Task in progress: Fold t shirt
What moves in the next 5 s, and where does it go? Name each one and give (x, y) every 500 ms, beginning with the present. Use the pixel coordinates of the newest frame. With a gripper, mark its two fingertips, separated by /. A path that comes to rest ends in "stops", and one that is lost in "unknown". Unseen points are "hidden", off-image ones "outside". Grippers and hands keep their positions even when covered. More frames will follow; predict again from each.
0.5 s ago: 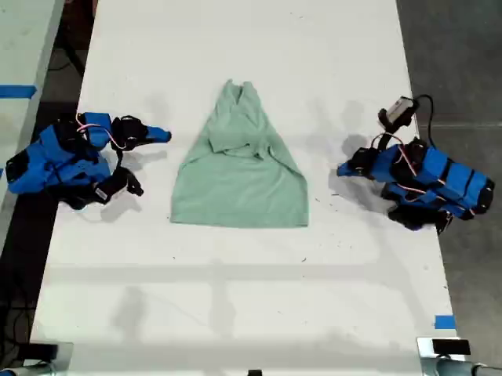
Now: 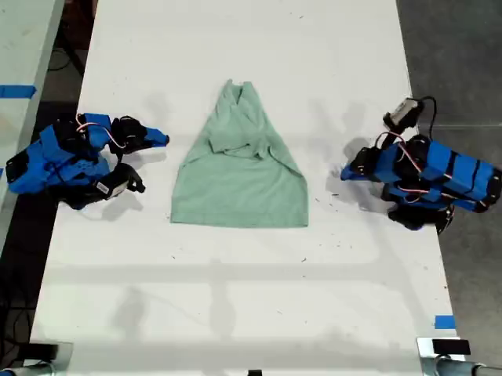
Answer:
robot's right gripper: (344, 176)/(345, 176) (308, 186)/(318, 188) (307, 197)/(317, 199) (306, 194)/(309, 194) (273, 181)/(275, 181) (247, 192)/(250, 192) (246, 192)/(256, 192) (308, 162)/(308, 162) (340, 181)/(341, 181) stops

